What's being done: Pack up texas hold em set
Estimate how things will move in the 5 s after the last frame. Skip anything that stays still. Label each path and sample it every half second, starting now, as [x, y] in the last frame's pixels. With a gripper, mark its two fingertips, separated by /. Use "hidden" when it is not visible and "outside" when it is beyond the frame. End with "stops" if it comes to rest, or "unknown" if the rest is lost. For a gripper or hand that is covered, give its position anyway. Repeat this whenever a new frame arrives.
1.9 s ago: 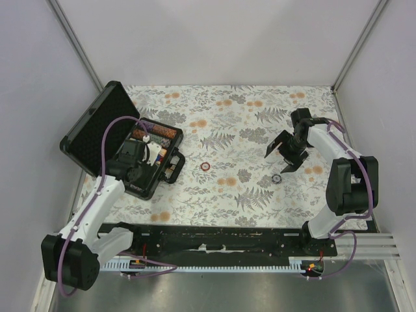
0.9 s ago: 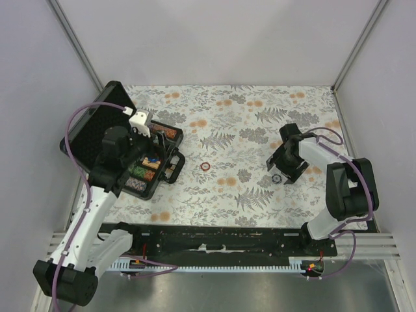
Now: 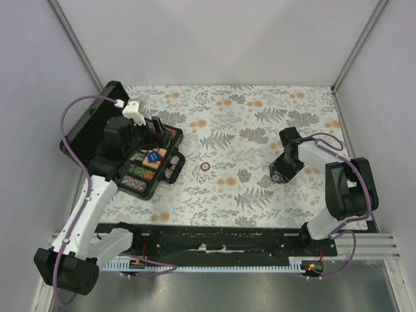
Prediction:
dark blue and white poker chip: [276, 177] [274, 174] [265, 164] [249, 156] [246, 156] [245, 157] [244, 158] hidden hidden hidden hidden
robot's left gripper: [151, 133]/[171, 132] [160, 135]/[177, 134] [202, 156]/[217, 157] [227, 159]/[240, 158] [239, 155]/[245, 155] [243, 156]/[243, 156] [238, 160]/[238, 160] [196, 156]/[196, 156] [156, 165]/[156, 165] [152, 177]/[152, 177] [147, 184]/[147, 184]
robot's right gripper: [272, 175]/[279, 182] [271, 172]/[277, 179] [261, 162]/[268, 168] [245, 153]/[251, 160] [240, 154]/[246, 161] [241, 153]/[247, 161] [242, 146]/[259, 161] [260, 154]/[276, 170] [263, 156]/[279, 172] stops

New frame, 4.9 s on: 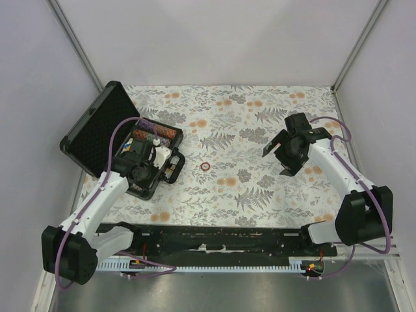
robot's left gripper: [148, 184]/[148, 184] [144, 186]/[144, 186] [144, 186]/[144, 186] [139, 184]/[146, 189] [137, 168]/[148, 175] [134, 158]/[140, 158] [146, 186]/[146, 186] [143, 184]/[143, 184] [144, 186]/[144, 186] [137, 167]/[139, 166] [124, 166]/[145, 154]
robot's right gripper: [264, 156]/[280, 172] [264, 157]/[280, 172] [264, 157]/[279, 172] [264, 157]/[280, 173] [263, 157]/[279, 172] [240, 158]/[258, 166] [233, 160]/[251, 166] [233, 160]/[252, 166] [233, 160]/[252, 166] [220, 161]/[239, 163] [203, 171]/[221, 167]

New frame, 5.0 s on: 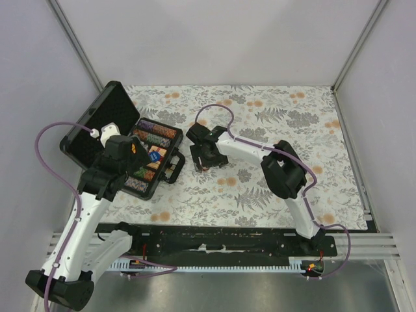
robot's left gripper: [124, 166]/[145, 154] [127, 166]/[148, 156] [132, 166]/[153, 158] [155, 172]/[174, 168] [177, 176]/[192, 173] [179, 174]/[194, 170] [179, 174]/[194, 170] [179, 174]/[194, 171] [178, 176]/[193, 173] stops
robot's right gripper: [202, 171]/[220, 166] [202, 170]/[214, 166] [202, 167]/[209, 164] [202, 166]/[210, 164] [204, 162]/[212, 161] [205, 164]/[219, 162] [206, 165]/[217, 163] [205, 169]/[217, 166] stops

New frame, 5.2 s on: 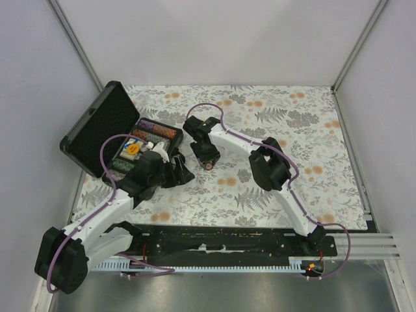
red and white poker chip: [209, 166] [209, 166] [208, 165] [203, 164] [199, 166] [197, 167] [194, 168] [191, 169] [185, 168] hidden hidden
robot's left gripper: [179, 179]/[193, 176] [182, 180]/[196, 178] [186, 177]/[200, 175] [192, 175]/[203, 171] [190, 168]/[198, 165] [190, 168]/[196, 165] [192, 167]/[192, 167] [192, 167]/[192, 167] [179, 164]/[179, 164] [168, 166]/[168, 166] [158, 176]/[158, 176]
robot's right gripper: [206, 168]/[214, 165] [205, 167]/[213, 164] [203, 166]/[212, 165] [199, 163]/[208, 164] [195, 164]/[203, 168] [192, 164]/[200, 169] [191, 165]/[197, 171] [190, 160]/[203, 169] [213, 144]/[228, 153] [216, 149]/[231, 157] [217, 151]/[232, 158]

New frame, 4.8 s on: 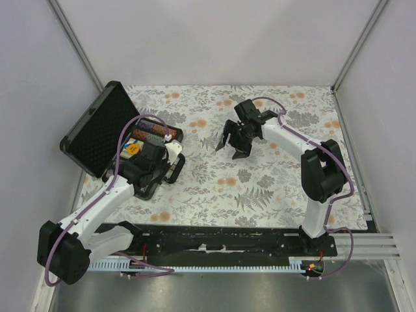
black poker case: [124, 142] [124, 142] [124, 142] [124, 142] [124, 142] [124, 142] [124, 142] [126, 143] [135, 147] [140, 152] [141, 154]
robot's left gripper: [160, 172]/[160, 172] [151, 175]/[151, 175] [150, 173]/[151, 173] [145, 170]/[151, 173] [117, 137]/[142, 140] [86, 110]/[113, 108] [72, 123]/[97, 117] [83, 127]/[98, 123] [106, 130]/[117, 126] [134, 147]/[143, 143] [141, 158]/[149, 153]
robot's right gripper: [217, 150]/[232, 158] [217, 152]/[232, 159] [217, 152]/[232, 159] [219, 151]/[233, 158] [220, 151]/[235, 158] [220, 150]/[235, 157] [220, 150]/[235, 157] [220, 150]/[235, 157] [221, 154]/[237, 160] [221, 156]/[236, 163] [210, 160]/[225, 165]

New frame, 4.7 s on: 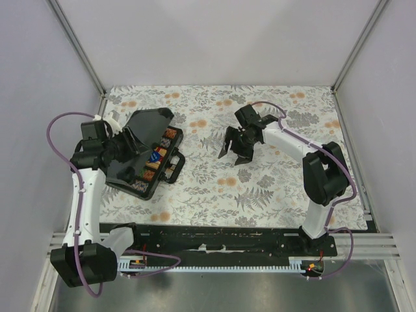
robot's left gripper: [140, 152]/[148, 148] [139, 160]/[146, 156] [141, 169]/[141, 169] [144, 165]/[144, 165] [145, 163]/[145, 163] [145, 163]/[145, 163] [144, 162]/[144, 162] [137, 144]/[140, 143] [119, 141]/[130, 135] [108, 149]/[120, 140] [108, 155]/[120, 146]
robot's right gripper: [220, 157]/[235, 164] [197, 160]/[210, 165] [178, 162]/[190, 167] [174, 163]/[183, 168] [172, 161]/[176, 164] [167, 157]/[171, 161] [169, 159]/[174, 162] [174, 159]/[175, 159] [172, 163]/[172, 163] stops

